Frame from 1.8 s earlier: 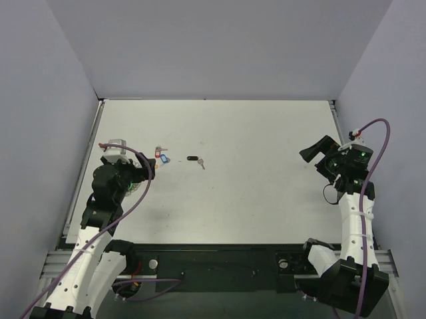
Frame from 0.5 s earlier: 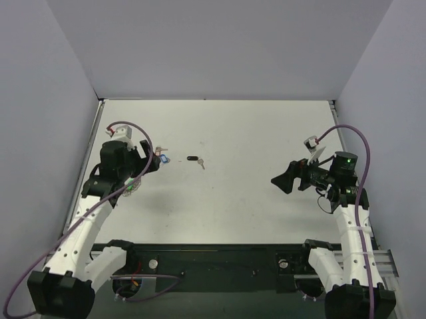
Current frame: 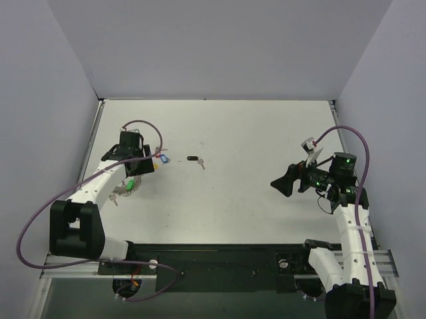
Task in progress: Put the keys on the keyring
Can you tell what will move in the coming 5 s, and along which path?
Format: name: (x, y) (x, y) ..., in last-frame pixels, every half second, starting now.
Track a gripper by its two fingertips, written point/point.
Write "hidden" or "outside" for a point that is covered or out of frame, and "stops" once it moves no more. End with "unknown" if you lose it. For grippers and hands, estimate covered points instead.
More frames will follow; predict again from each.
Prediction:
large metal keyring disc: (124, 179) (124, 179) (124, 179) (124, 179) (124, 179) (124, 179) (124, 179) (124, 179) (124, 179) (124, 179) (124, 167)
robot's left gripper: (132, 174)/(149, 171) (129, 166)/(138, 163) (130, 162)/(136, 160) (130, 162)/(136, 161) (131, 163)/(135, 162) (131, 163)/(134, 162) (131, 163)/(134, 162) (131, 163)/(133, 162) (132, 163)/(133, 163) (132, 163)/(132, 163) (122, 148)/(122, 148)

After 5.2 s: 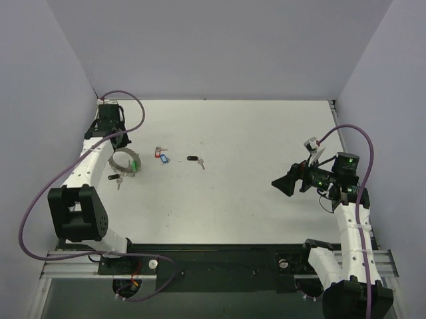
large metal keyring disc: (124, 161) (160, 153) (225, 163) (256, 171) (254, 176) (245, 182) (243, 186) (242, 188) stops
robot's left gripper: (122, 144)/(122, 144) (157, 137)/(157, 137) (226, 148)/(226, 148) (263, 156)/(263, 156) (250, 175)/(250, 175) (236, 184)/(236, 184) (232, 194)/(232, 194) (231, 197)/(231, 197) (227, 197)/(231, 199) (213, 182)/(228, 188) (170, 169)/(186, 167)
robot's right gripper: (273, 182)/(288, 172) (274, 181)/(290, 172) (279, 179)/(296, 171) (286, 175)/(305, 170) (287, 172)/(307, 169) (287, 171)/(306, 167) (287, 171)/(305, 167) (286, 171)/(305, 167) (286, 171)/(305, 167) (285, 174)/(302, 168) (273, 197)/(286, 180)

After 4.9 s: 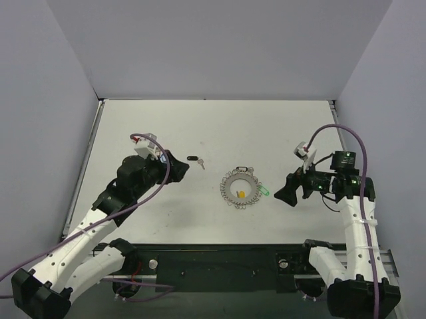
robot's left gripper: (172, 166)/(188, 165) (168, 178)/(184, 175) (169, 170)/(185, 166) (155, 153)/(164, 150) (151, 154)/(158, 152) (150, 149)/(160, 148) (152, 144)/(158, 144) (154, 145)/(160, 144) (155, 146)/(161, 146) stops
robot's right gripper: (275, 195)/(289, 179) (275, 202)/(290, 189) (274, 197)/(289, 185) stops

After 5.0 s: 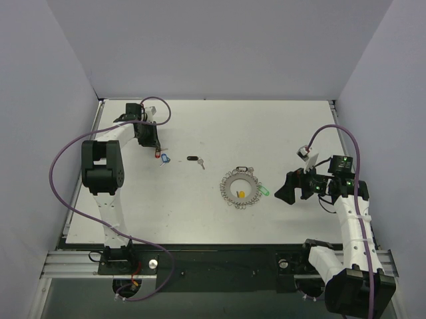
key with red tag: (159, 152) (160, 152) (175, 160) (202, 174) hidden (260, 219) stops
robot's left gripper: (157, 147)/(160, 147) (158, 147)/(158, 147) (155, 140)/(155, 140) (186, 151)/(186, 151) (247, 208)/(247, 208) (259, 212)/(259, 212) (262, 212)/(262, 212) stops
robot's right gripper: (275, 194)/(292, 184) (276, 194)/(292, 184) (275, 195)/(291, 184) (278, 198)/(291, 181) (278, 217)/(277, 191) (272, 223)/(269, 209) (268, 223)/(267, 217) (268, 219)/(267, 213) (267, 217)/(267, 212) stops

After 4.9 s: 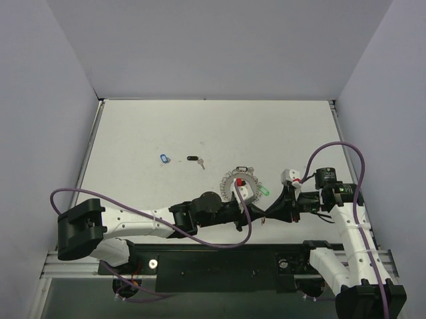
key with red tag: (263, 219) (260, 217) (283, 214) (287, 217) stops
robot's left gripper: (265, 214)/(265, 214) (261, 210)/(261, 210) (283, 210)/(283, 210) (280, 218)/(280, 218) (280, 217)/(280, 217) (272, 212)/(276, 215) (228, 200)/(239, 207) (204, 208)/(214, 214) stops
robot's right gripper: (265, 215)/(265, 212) (268, 212)/(269, 204) (300, 191)/(307, 188) (307, 191)/(314, 190) (305, 191)/(313, 190) (301, 195)/(309, 193) (290, 223)/(288, 204) (288, 224)/(281, 214) (282, 217)/(277, 209) (281, 218)/(277, 212) (281, 218)/(277, 214)

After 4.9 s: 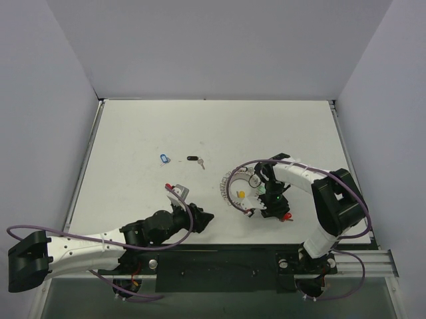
key with red tag: (286, 217) (286, 217) (286, 217) (286, 217) (286, 218) (283, 217) (274, 214) (273, 224) (270, 224) stops
robot's left gripper: (202, 209)/(213, 215) (202, 209)/(213, 214) (202, 209)/(212, 213) (201, 209)/(212, 213) (201, 209)/(211, 214) (205, 211)/(214, 217) (245, 203)/(251, 211) (259, 211)/(261, 217) (262, 221)/(265, 228) (263, 218)/(265, 225) (265, 217)/(267, 223)
robot's right gripper: (281, 218)/(277, 214) (279, 220)/(276, 216) (279, 221)/(276, 217) (279, 220)/(277, 218) (279, 219)/(278, 218) (279, 218)/(278, 217) (278, 208)/(278, 206) (272, 221)/(272, 219) (270, 219)/(270, 217) stops

